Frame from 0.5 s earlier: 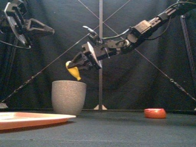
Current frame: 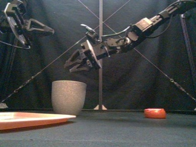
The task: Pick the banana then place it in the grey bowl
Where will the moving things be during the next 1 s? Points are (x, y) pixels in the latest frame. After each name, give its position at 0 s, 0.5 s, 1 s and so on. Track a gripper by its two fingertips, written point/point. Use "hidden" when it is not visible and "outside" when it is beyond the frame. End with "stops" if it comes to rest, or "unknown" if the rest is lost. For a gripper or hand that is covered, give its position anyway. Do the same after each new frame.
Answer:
left gripper: (54, 31)/(53, 33) (53, 34)/(52, 36) (52, 35)/(52, 37)
right gripper: (65, 66)/(70, 71) (98, 34)/(100, 42) (116, 29)/(116, 39)

